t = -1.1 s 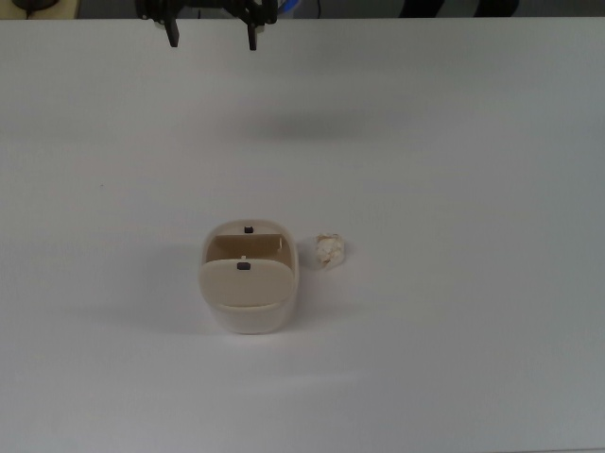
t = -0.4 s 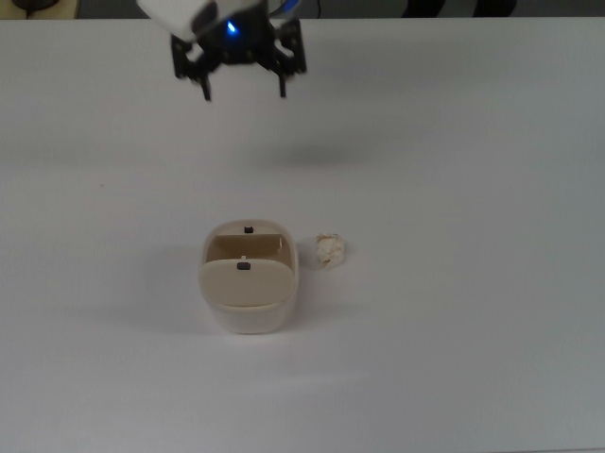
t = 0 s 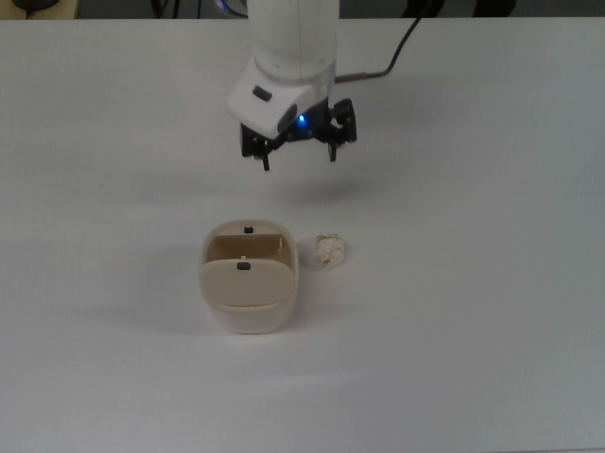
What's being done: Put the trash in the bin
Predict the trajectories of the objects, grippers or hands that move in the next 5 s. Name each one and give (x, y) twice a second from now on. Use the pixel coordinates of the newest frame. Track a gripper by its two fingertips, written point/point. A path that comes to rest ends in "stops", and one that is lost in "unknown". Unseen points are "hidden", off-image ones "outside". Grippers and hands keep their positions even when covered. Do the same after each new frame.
crumpled white paper ball: (330, 250) (330, 250) (330, 250) (330, 251) (313, 220) (271, 170) (264, 224) hidden hidden hidden hidden
gripper: (264, 169)/(323, 161) (294, 216)/(350, 217) (307, 241)/(349, 250) (316, 250)/(341, 255) (298, 225)/(323, 228) (256, 172)/(284, 173) (240, 216)/(276, 217) (223, 212)/(291, 215) (213, 128)/(282, 133) (178, 52)/(249, 61) (186, 54)/(257, 62)

